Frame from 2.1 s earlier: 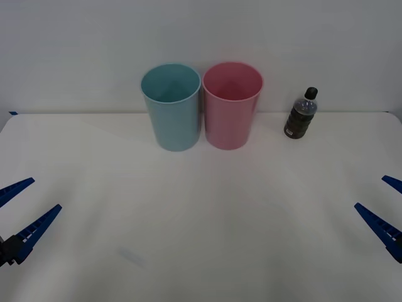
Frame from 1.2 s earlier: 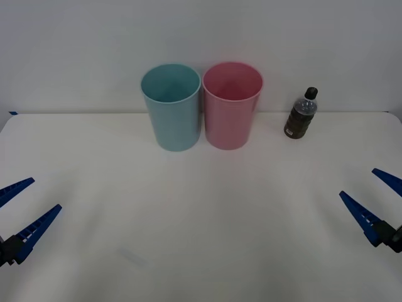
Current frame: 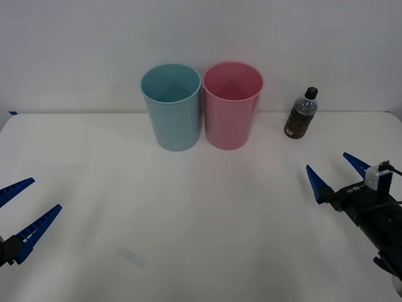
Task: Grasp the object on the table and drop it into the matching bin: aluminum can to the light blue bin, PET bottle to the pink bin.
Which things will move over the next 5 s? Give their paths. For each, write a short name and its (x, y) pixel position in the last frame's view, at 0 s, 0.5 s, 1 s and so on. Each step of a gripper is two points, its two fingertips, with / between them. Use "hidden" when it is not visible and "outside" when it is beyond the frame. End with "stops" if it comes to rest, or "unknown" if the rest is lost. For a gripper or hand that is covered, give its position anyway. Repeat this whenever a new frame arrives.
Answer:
dark PET bottle with black cap: (301, 115) (301, 115) (301, 115) (301, 115) (301, 115) (301, 115) (299, 115) (299, 113) (304, 107) (314, 99) (319, 78)
robot's right gripper: (311, 168)/(345, 157) (300, 154)/(332, 145) (294, 139)/(325, 132) (289, 128)/(320, 122) (285, 116)/(317, 111) (284, 113)/(316, 108) (294, 110)/(303, 109) (294, 108)/(299, 107) (300, 102)/(306, 100) (310, 93)/(317, 92) (316, 72)/(323, 71)

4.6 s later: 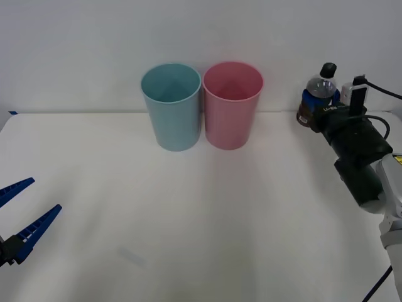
dark PET bottle with black cap: (316, 97) (319, 73) (306, 55) (278, 43) (252, 33) (242, 39) (235, 71) (232, 104) hidden hidden hidden
robot's right gripper: (312, 90)/(319, 89) (318, 67)/(324, 66) (305, 38)/(311, 36) (269, 25)/(275, 23) (246, 24)/(252, 23) (235, 31)/(240, 29) (225, 35)/(245, 29) (224, 42)/(253, 32) (250, 57)/(280, 45) (283, 85)/(316, 72) (314, 118)/(349, 105)

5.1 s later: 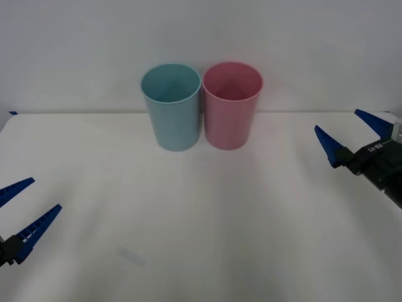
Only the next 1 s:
robot's right gripper: (320, 128)/(356, 114) (331, 176)/(364, 153) (350, 213)/(380, 186)

